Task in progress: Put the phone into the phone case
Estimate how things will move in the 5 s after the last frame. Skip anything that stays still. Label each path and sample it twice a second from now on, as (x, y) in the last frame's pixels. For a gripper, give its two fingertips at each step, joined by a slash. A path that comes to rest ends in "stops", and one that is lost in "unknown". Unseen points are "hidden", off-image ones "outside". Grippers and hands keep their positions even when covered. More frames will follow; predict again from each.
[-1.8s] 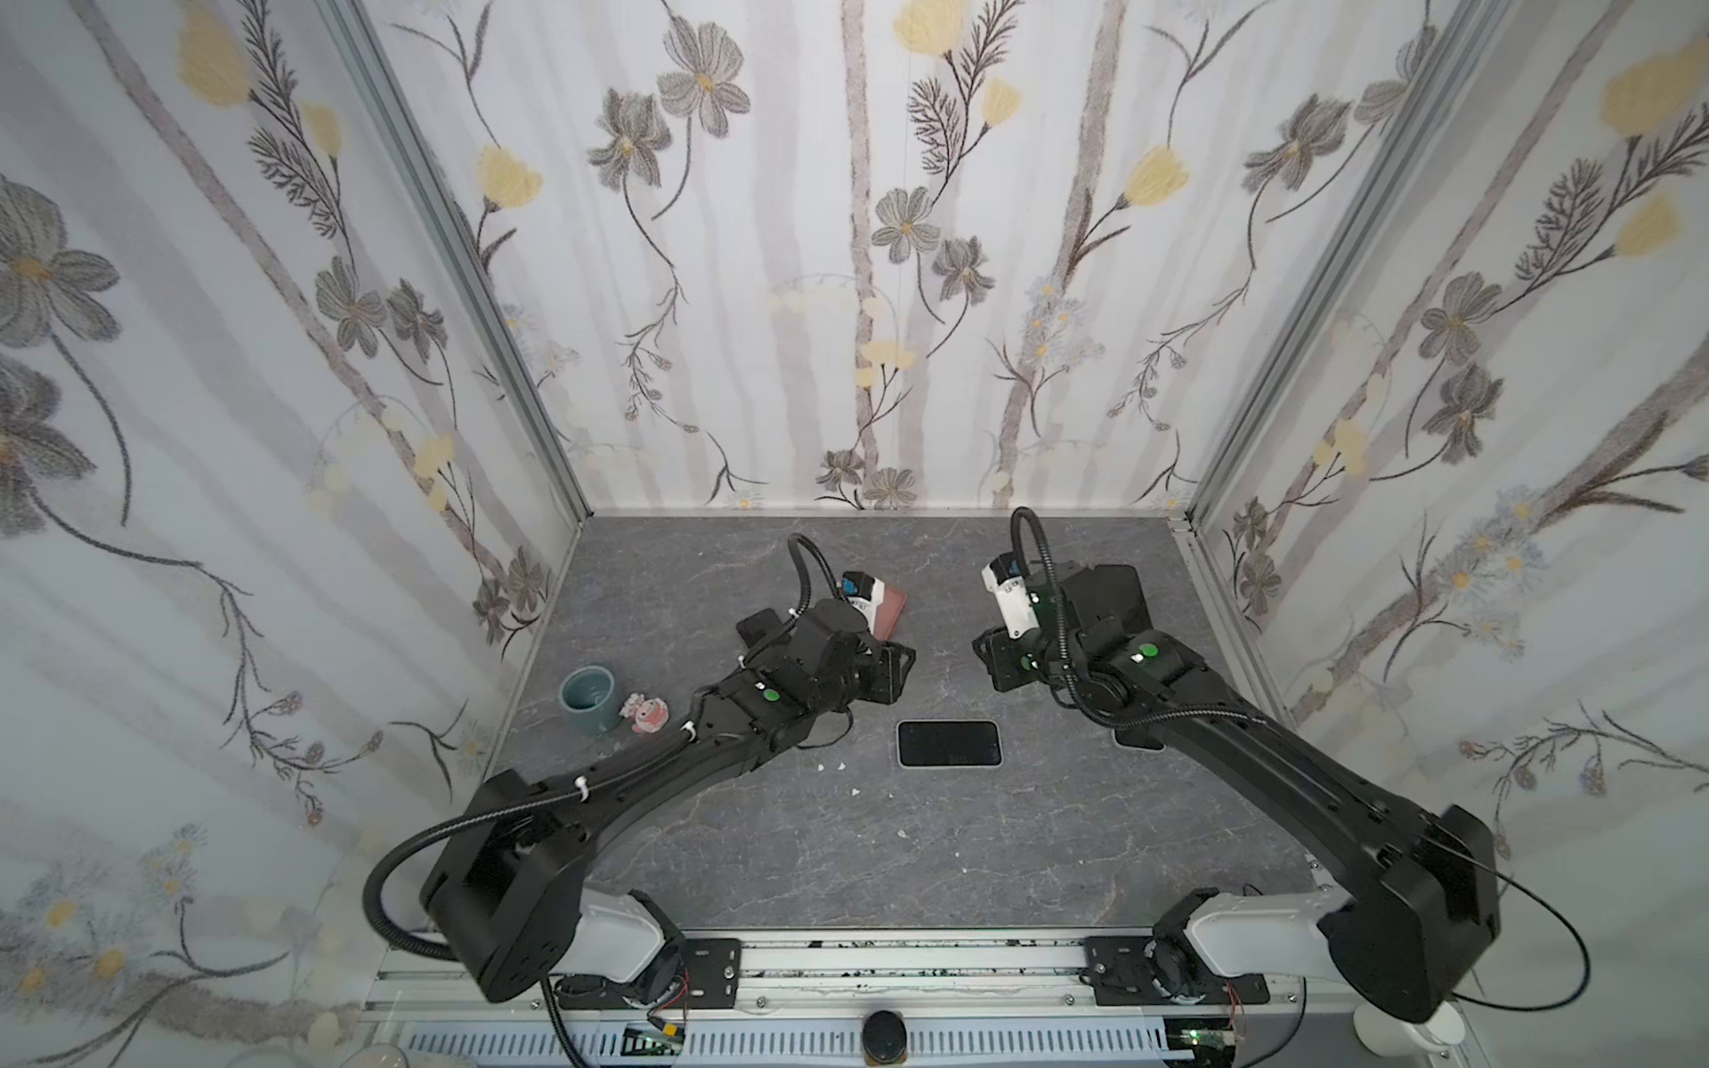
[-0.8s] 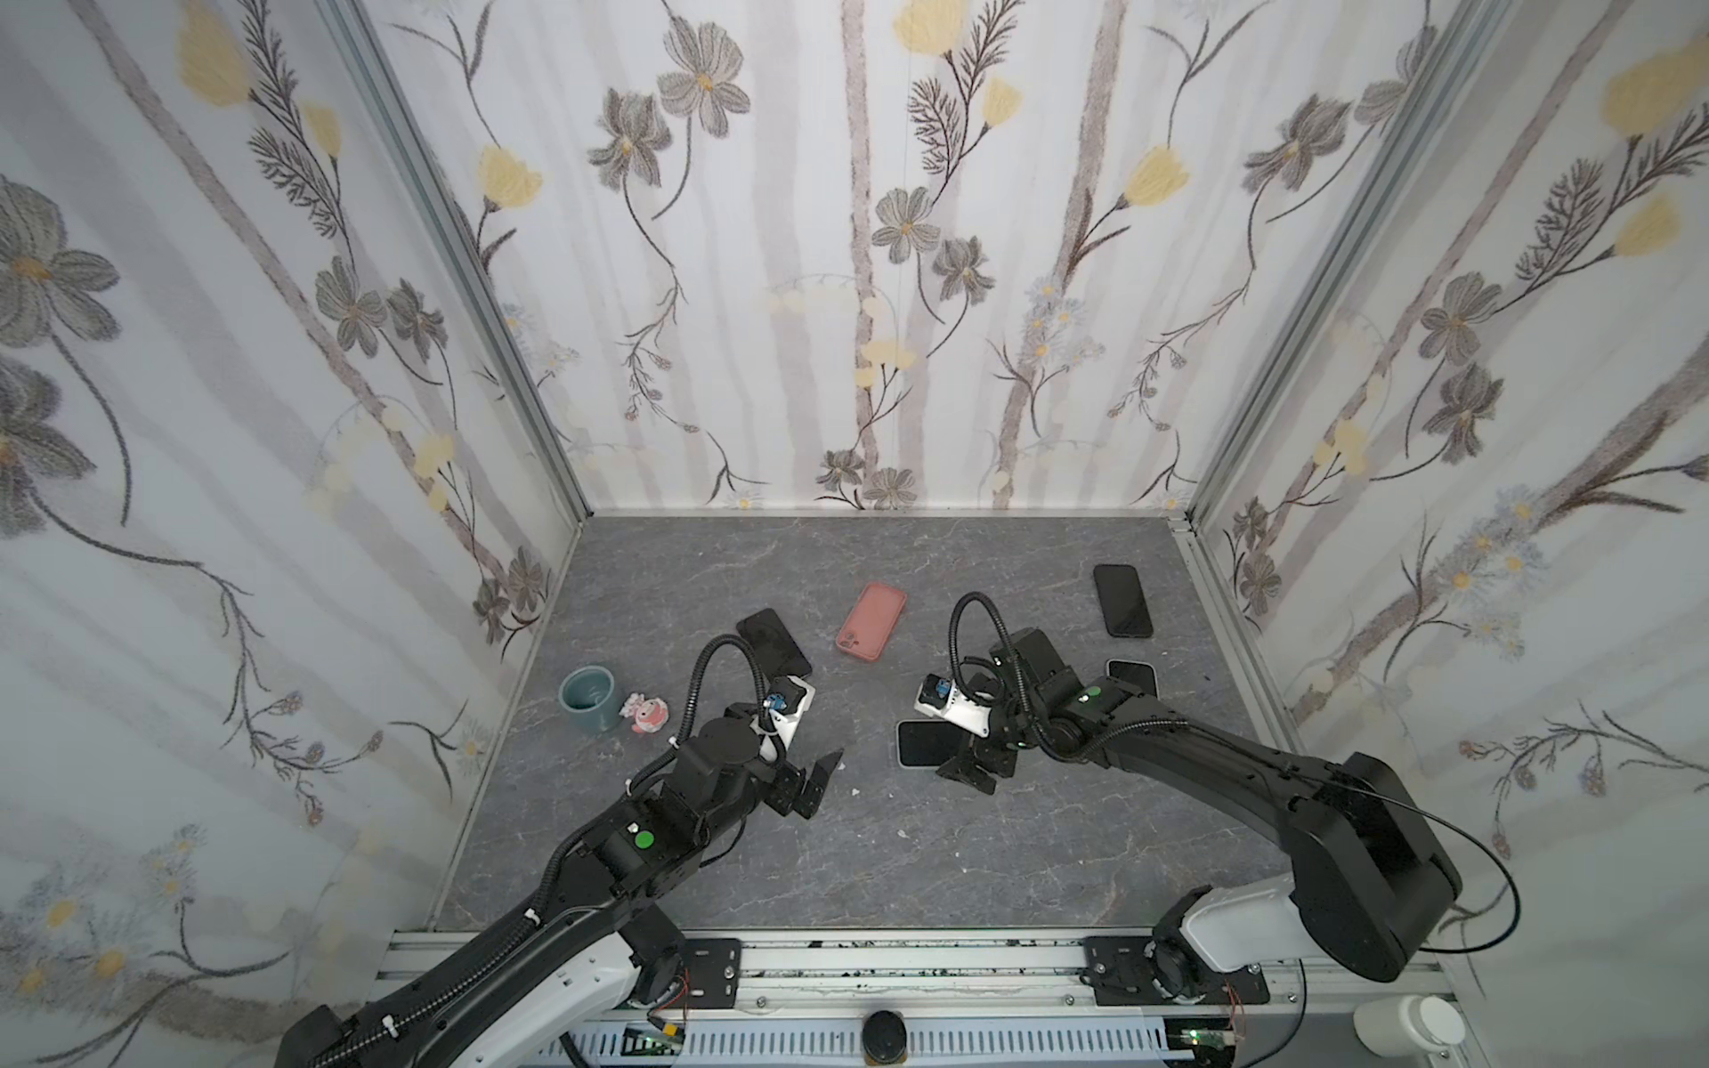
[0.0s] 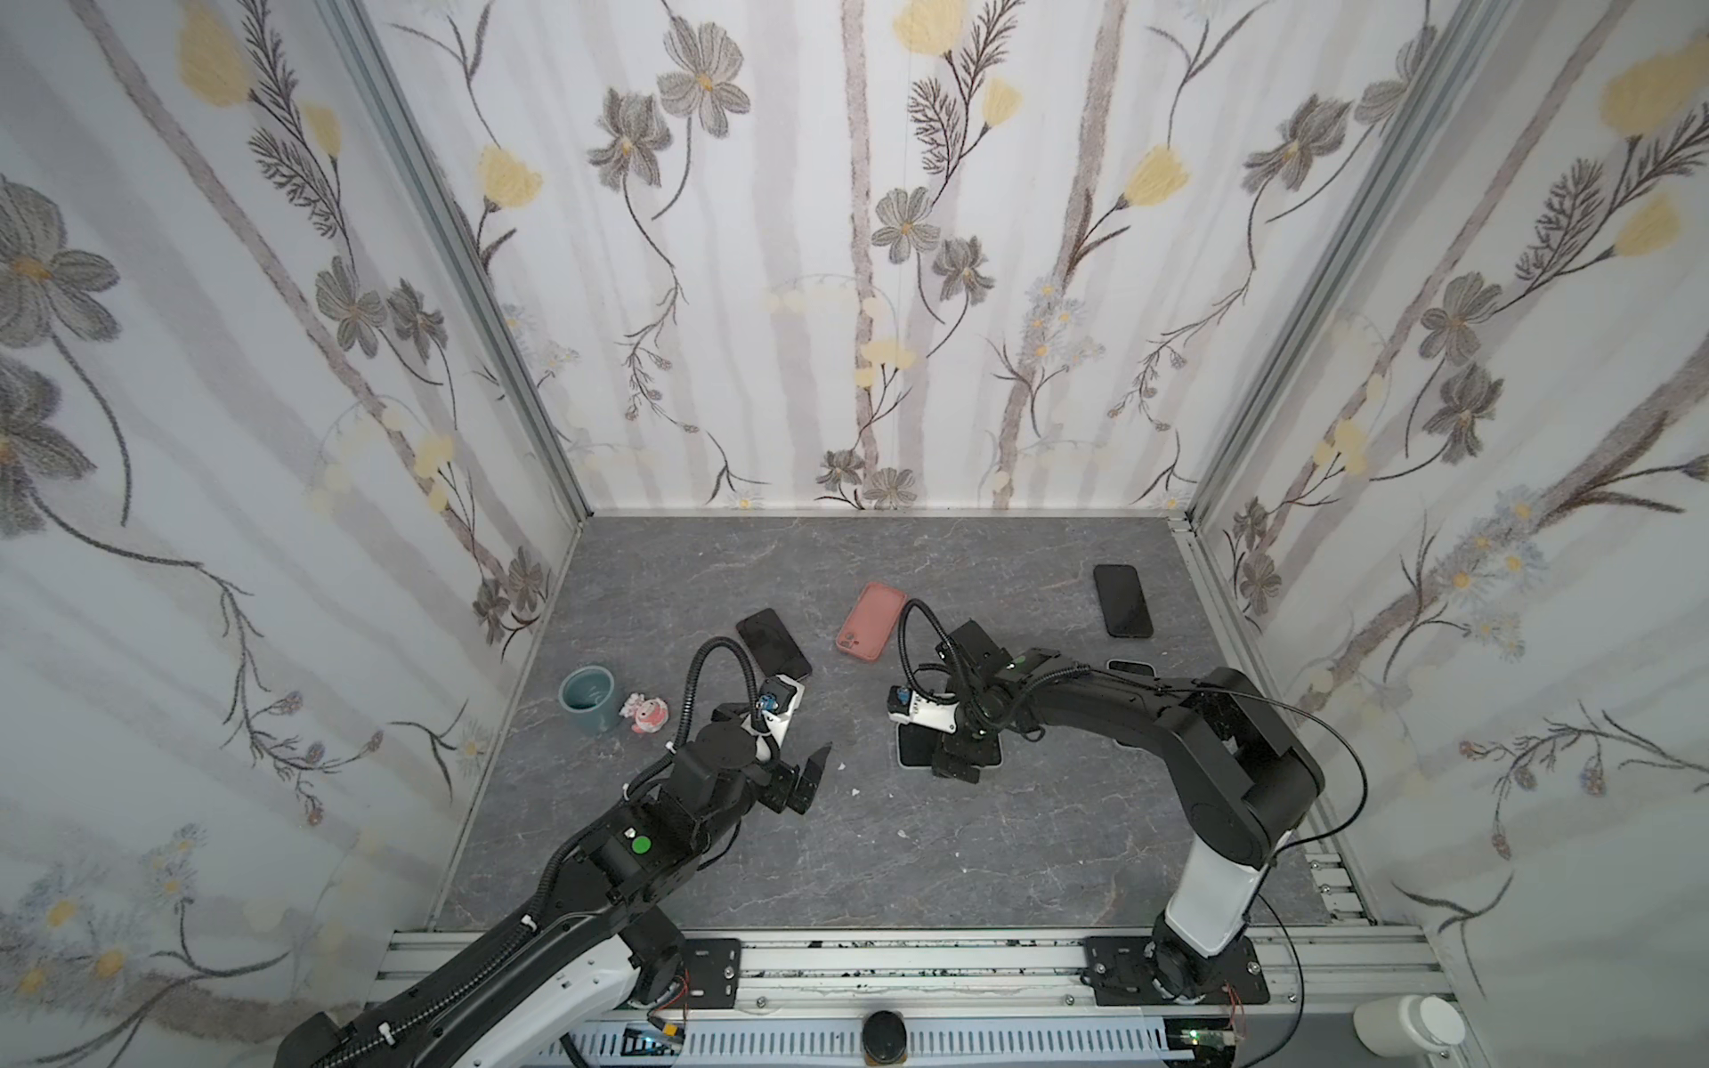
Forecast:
phone in pale blue case: (948, 745) (953, 726) (989, 675) (1020, 630) stops
pink phone case: (871, 622) (871, 622) (871, 622) (871, 622) (871, 622) (871, 622) (871, 622) (880, 640) (895, 683) (907, 720) (908, 726)
robot's left gripper: (764, 709)/(827, 747) (760, 707)/(825, 744) (755, 705)/(820, 741) (750, 704)/(816, 737) (741, 700)/(809, 730) (724, 690)/(794, 715) (722, 690)/(793, 715) (722, 690)/(793, 715) (722, 691)/(793, 715) (722, 691)/(792, 715) (726, 666)/(799, 685)
robot's right gripper: (937, 772)/(946, 716) (939, 743)/(952, 707) (987, 657)/(1019, 643) (996, 630)/(1037, 625) (995, 614)/(1047, 610) (922, 584)/(940, 581) (878, 605)/(892, 603) (889, 626)/(900, 623) (910, 696)/(921, 692) (914, 738)/(927, 734) (909, 699)/(931, 692)

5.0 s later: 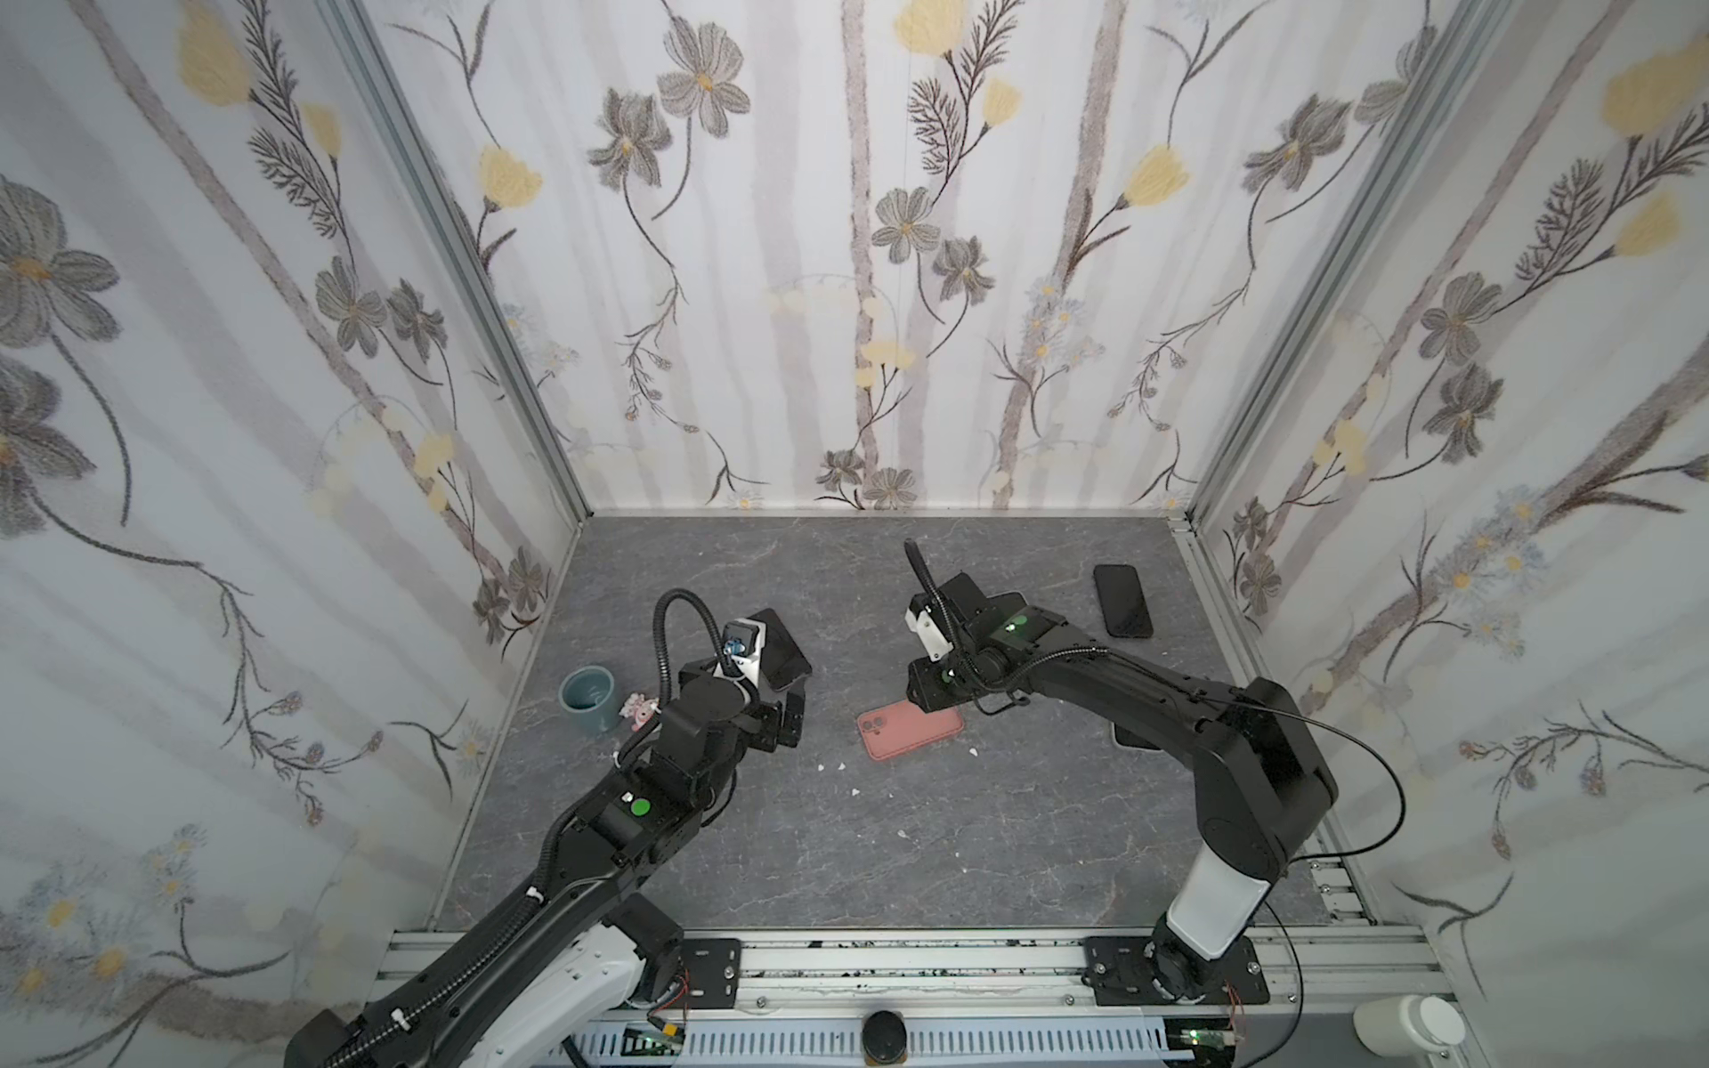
robot's left gripper: (728, 661)/(801, 679) (762, 599)/(831, 590) (769, 621)/(828, 602) (741, 638)/(793, 608) (739, 646)/(788, 621) (738, 649)/(781, 628) (740, 647)/(774, 628) (742, 654)/(775, 631) (743, 660)/(776, 635) (746, 666)/(778, 639) (757, 673)/(788, 643)
robot's right gripper: (911, 695)/(932, 688) (951, 714)/(972, 706) (972, 727)/(992, 720) (978, 735)/(1001, 726) (983, 735)/(1007, 726) (987, 735)/(1011, 726) (988, 734)/(1012, 725) (977, 726)/(1000, 718) (950, 720)/(970, 714) (937, 724)/(957, 720) (856, 697)/(874, 696)

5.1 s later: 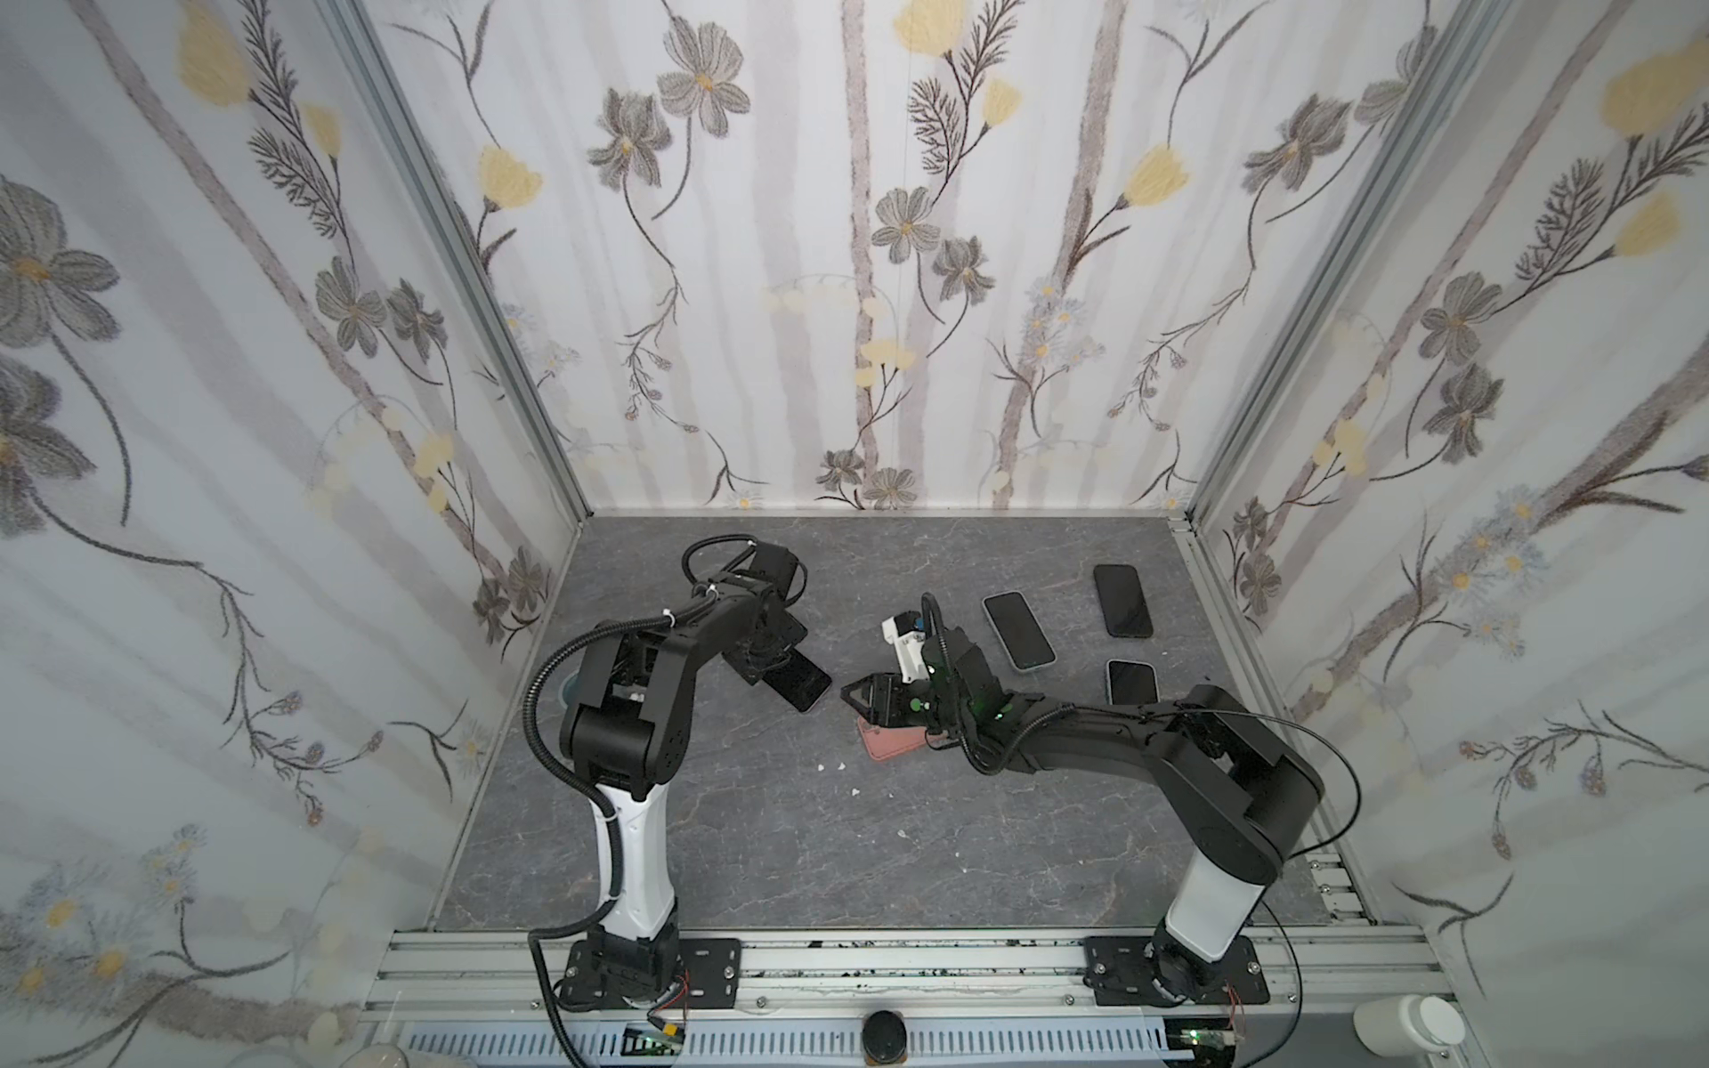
black phone with pink edge: (790, 673) (793, 676) (793, 676) (793, 681) (791, 666) (788, 652) (856, 666) (888, 685) (905, 702) (903, 709) (901, 716)
robot's left gripper: (758, 674)/(790, 644) (760, 672)/(792, 642) (760, 671)/(791, 641) (762, 679)/(793, 649) (765, 682)/(796, 651) (747, 621)/(796, 579) (764, 570)/(822, 594) (845, 667)/(856, 715) (833, 675)/(845, 741) (837, 680)/(849, 728) (846, 714)/(848, 730)
robot's right gripper: (842, 692)/(860, 692) (831, 687)/(850, 689) (829, 693)/(847, 697) (816, 683)/(832, 689) (812, 685)/(819, 687) (810, 663)/(811, 664) (889, 684)/(891, 683) (928, 693)/(929, 691) (949, 707)/(949, 705) stops

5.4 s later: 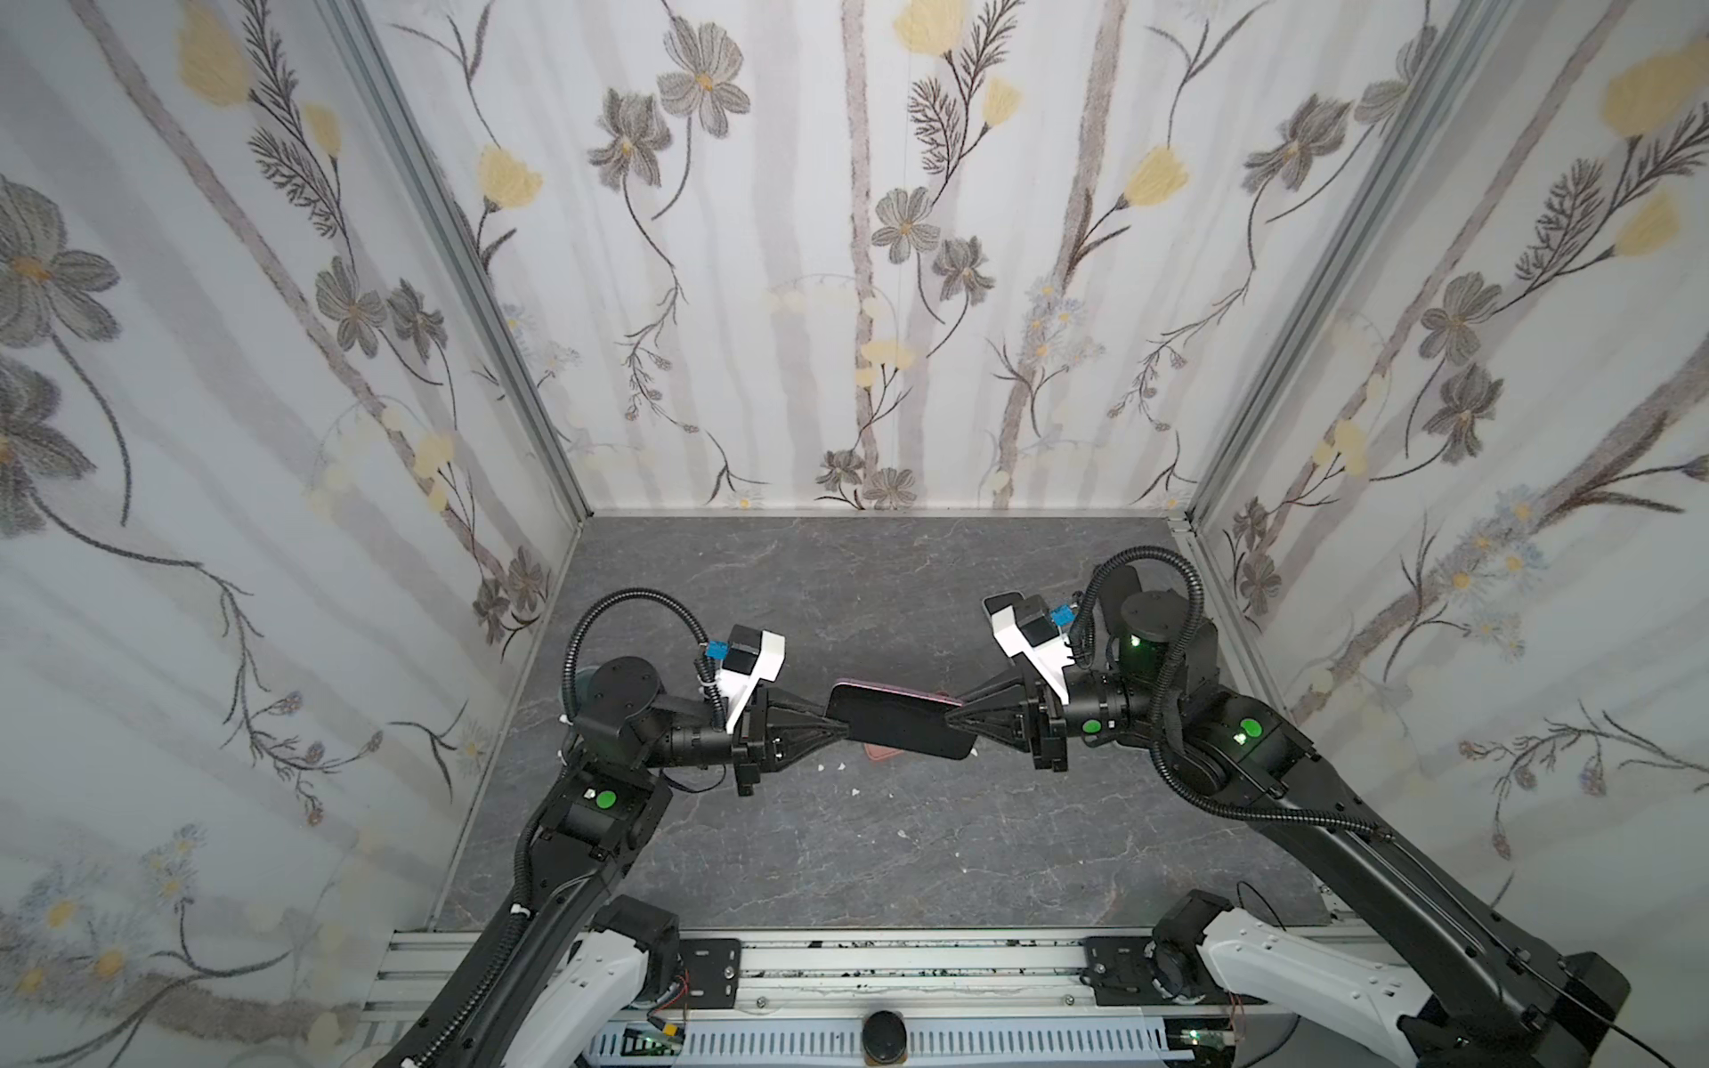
black phone with pink edge: (900, 721) (893, 697) (892, 671) (922, 634) (951, 598) (956, 665) (932, 710) (927, 718) stops
robot's left gripper: (847, 722)/(848, 726) (835, 700)/(835, 704) (827, 690)/(827, 695) (824, 684)/(825, 698) (755, 609)/(803, 623) (782, 706)/(823, 693) (825, 731)/(851, 721) (846, 735)/(860, 730) (851, 734)/(863, 730) stops
robot's right gripper: (946, 717)/(946, 711) (958, 696)/(960, 646) (943, 694)/(937, 668) (929, 675)/(928, 671) (982, 594)/(983, 592) (971, 653)/(972, 653) (945, 697)/(947, 698) (942, 704)/(943, 705) (934, 687)/(936, 687) (935, 708)/(937, 708) (932, 712)/(934, 713)

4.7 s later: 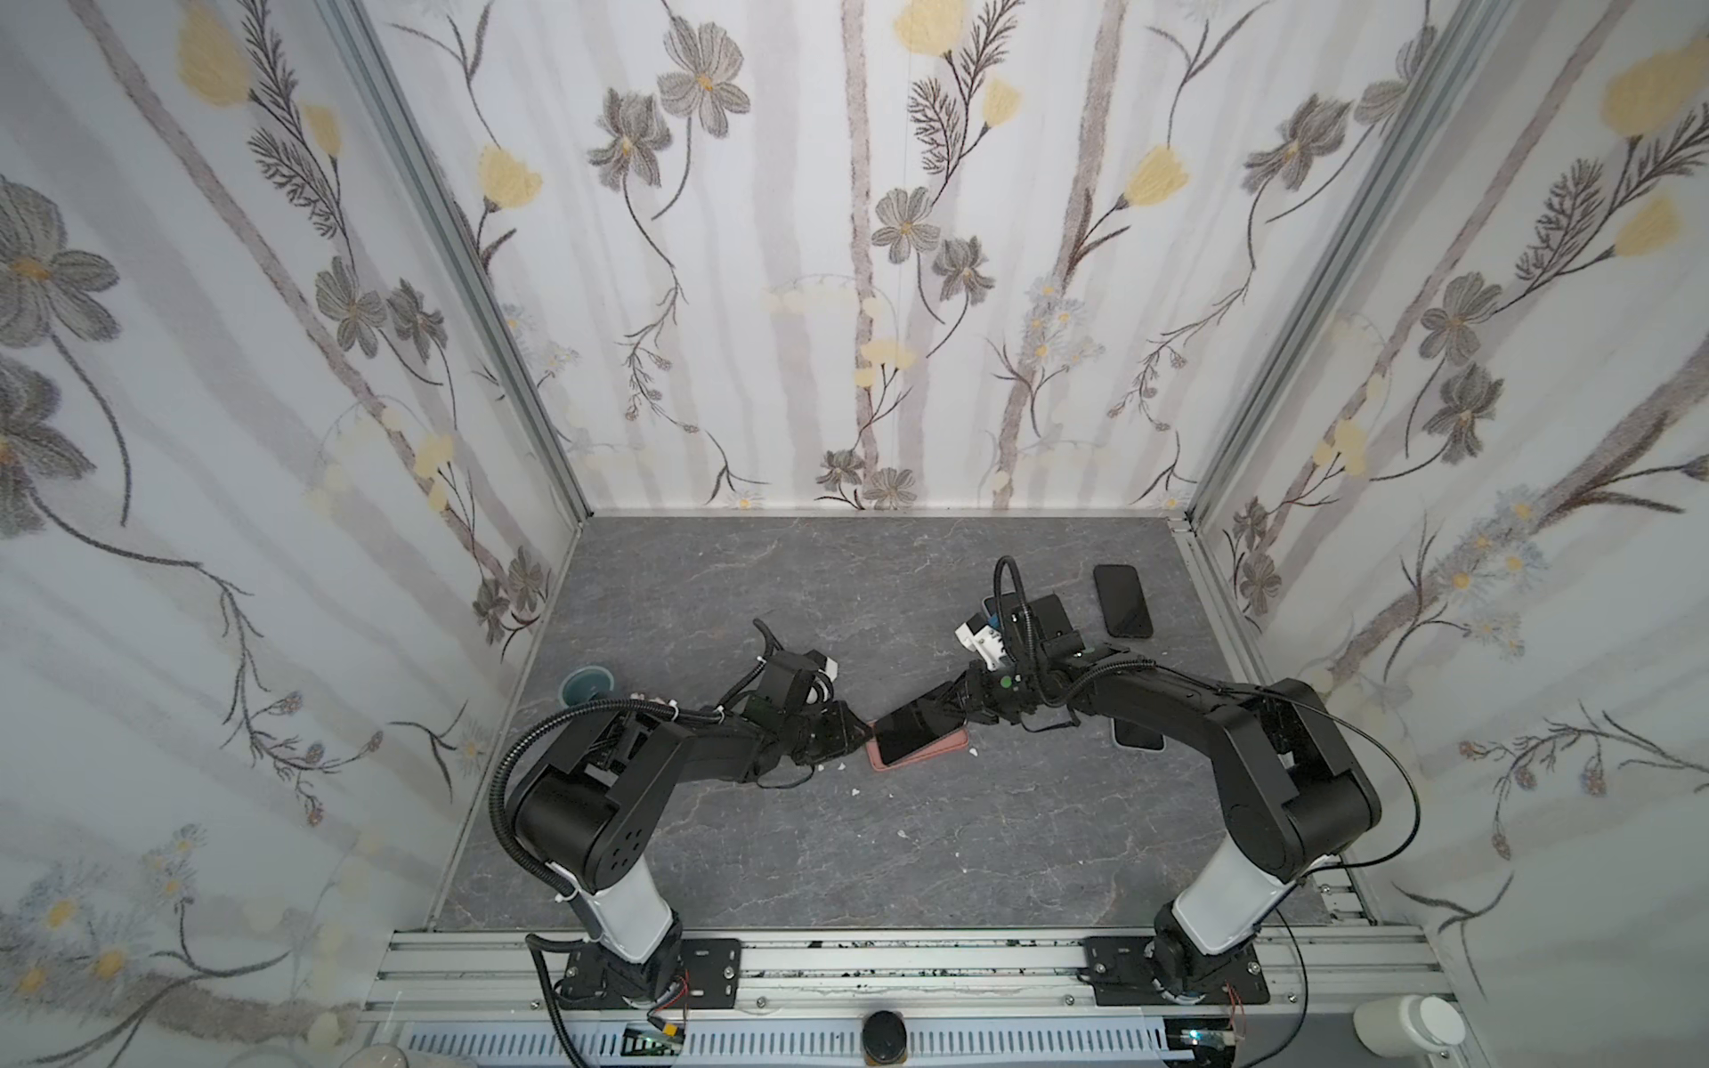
robot's right gripper: (934, 708)/(936, 709) (931, 714)/(933, 715) (934, 720)/(935, 721) (937, 720)/(939, 721) (945, 718)/(959, 723) (954, 713)/(976, 718) (972, 714)/(990, 717) (973, 739)/(985, 742) (976, 745)/(981, 746) (982, 749)/(988, 750) (981, 759)/(985, 759)

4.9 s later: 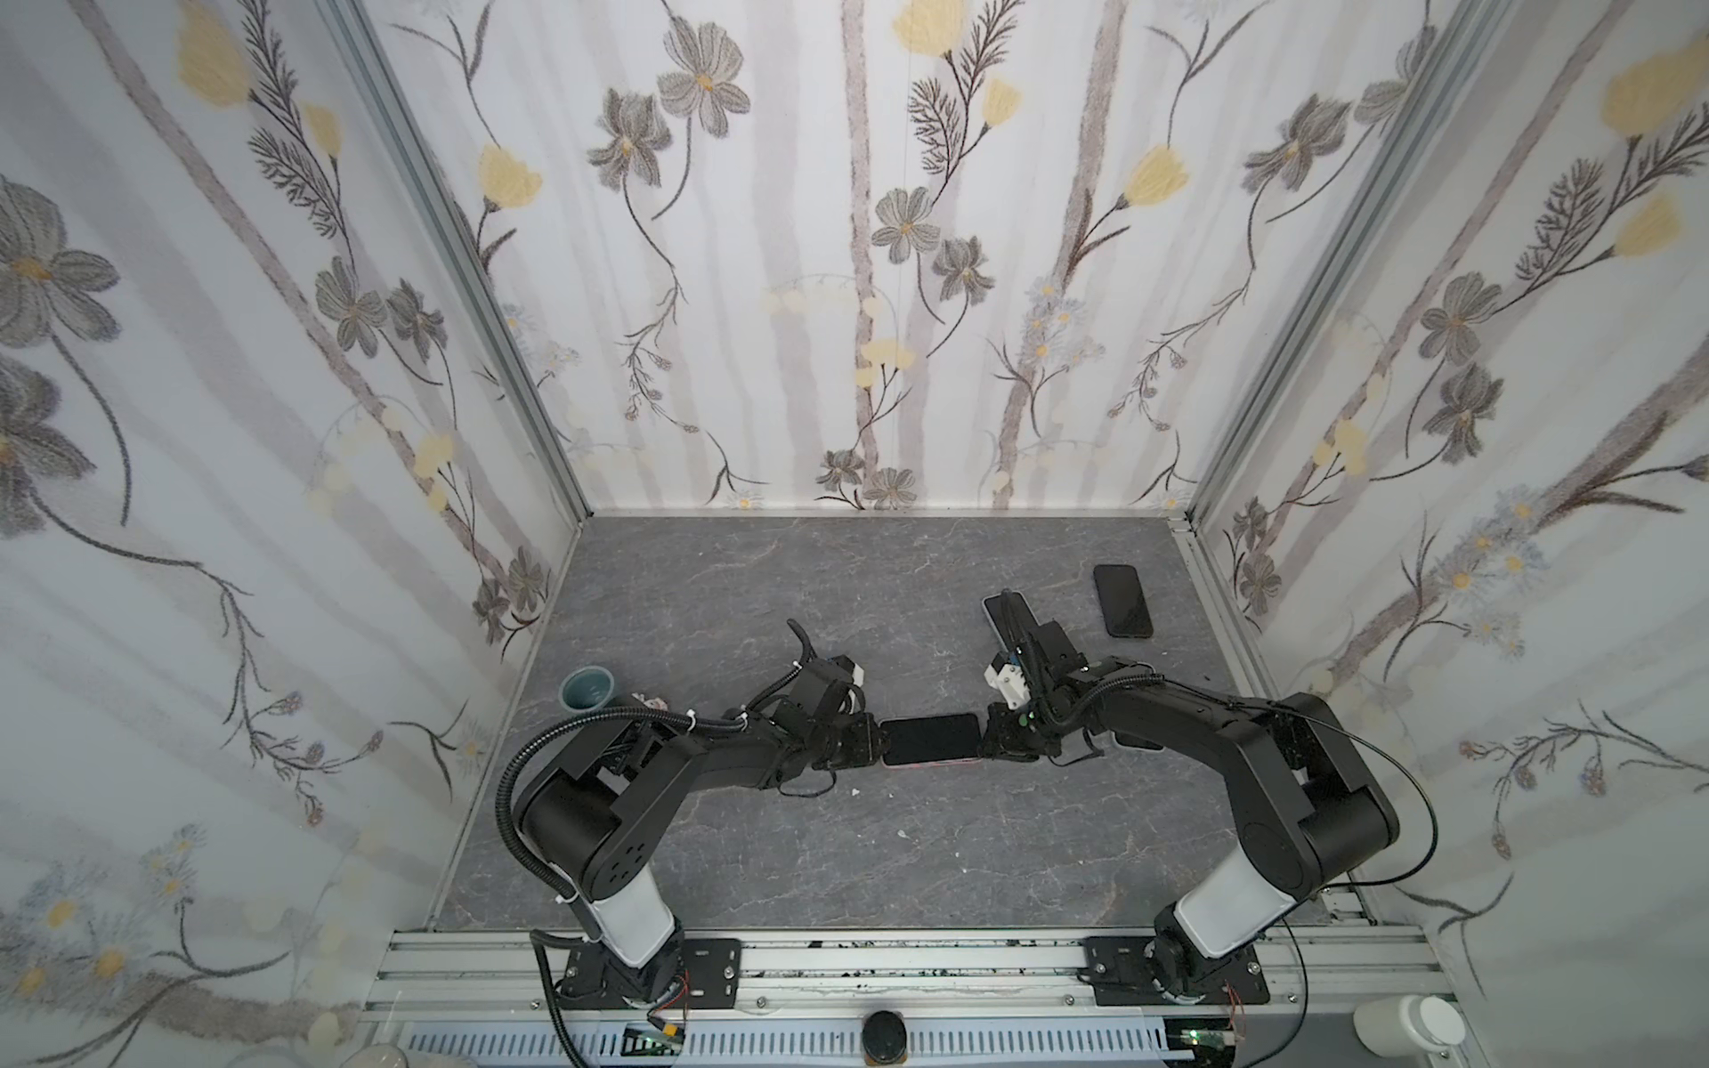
robot's right gripper: (981, 756)/(985, 756) (982, 760)/(986, 761) (987, 739)/(997, 739) (980, 710)/(988, 709) (974, 722)/(980, 721) (975, 729)/(978, 729) (975, 731)/(978, 731) (976, 730)/(978, 729) (974, 699)/(978, 699) (976, 719)/(978, 718) (977, 726)/(978, 726)

